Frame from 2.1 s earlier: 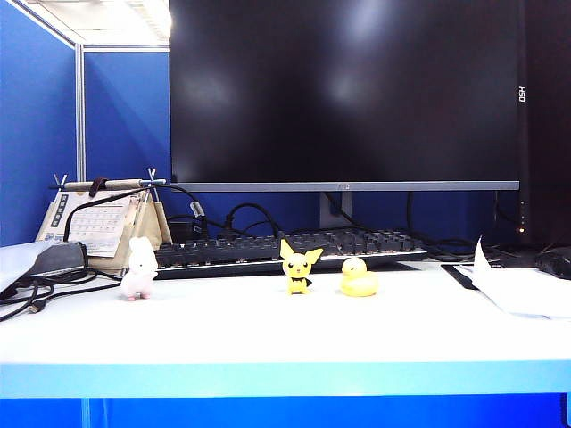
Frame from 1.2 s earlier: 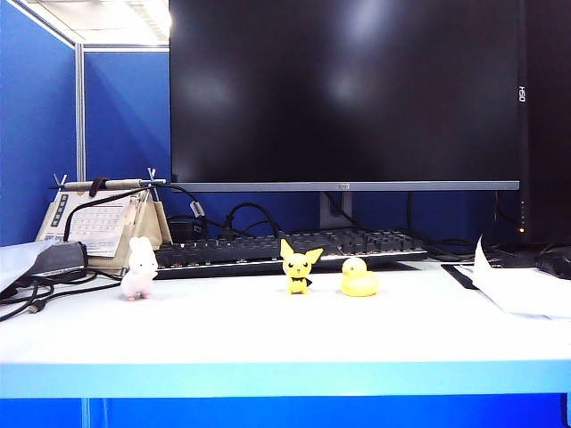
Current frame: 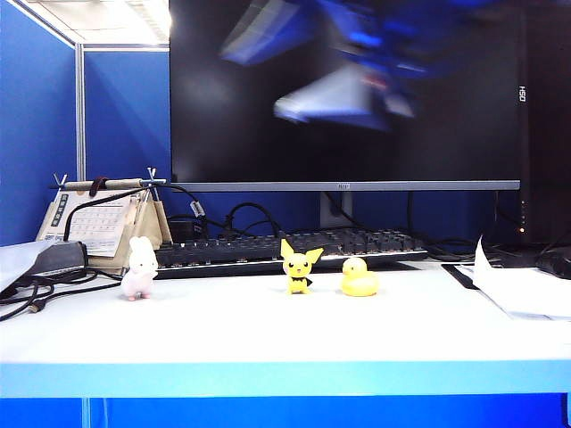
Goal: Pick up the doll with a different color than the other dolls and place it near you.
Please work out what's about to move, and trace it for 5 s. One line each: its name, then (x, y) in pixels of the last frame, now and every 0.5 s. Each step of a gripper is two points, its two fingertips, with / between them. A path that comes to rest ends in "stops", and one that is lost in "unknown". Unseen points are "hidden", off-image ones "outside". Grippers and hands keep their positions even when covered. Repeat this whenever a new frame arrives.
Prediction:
pale pink rabbit doll: (139, 269) (139, 269) (139, 269) (139, 269) (139, 269) (139, 269) (137, 271) (135, 269) (134, 256) (140, 230) (151, 214)
robot's right gripper: (228, 63)/(278, 113) (154, 176)/(209, 208) (101, 181)/(164, 215) (96, 258)/(159, 282) (103, 255)/(159, 275) (101, 275)/(157, 293) (119, 276)/(142, 283) (122, 277)/(138, 282) (119, 251)/(135, 258) (127, 250)/(144, 256) (139, 216)/(156, 221)

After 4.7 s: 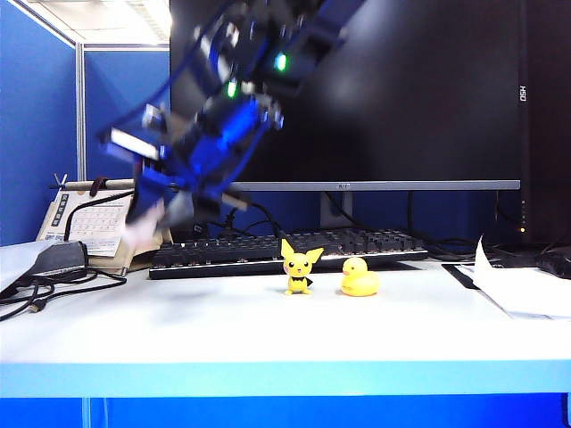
pale pink rabbit doll: (145, 220) (156, 208) (193, 205) (247, 240) (279, 266) (287, 283) (292, 296) stops
robot's right gripper: (130, 227)/(147, 232) (145, 215)/(162, 220) (180, 212)/(198, 217) (231, 244)/(250, 249) (259, 272)/(279, 276) (271, 286)/(291, 289) (270, 308)/(290, 311) (262, 316)/(300, 322) (246, 251)/(296, 265) (315, 162)/(343, 171) (443, 167)/(476, 176)

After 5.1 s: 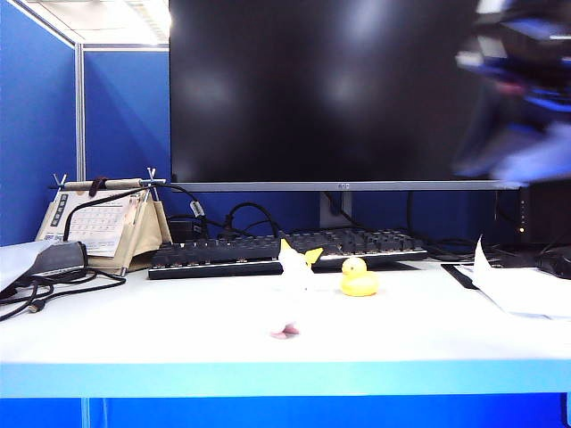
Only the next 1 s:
robot's right gripper: (467, 170)/(502, 179) outside outside

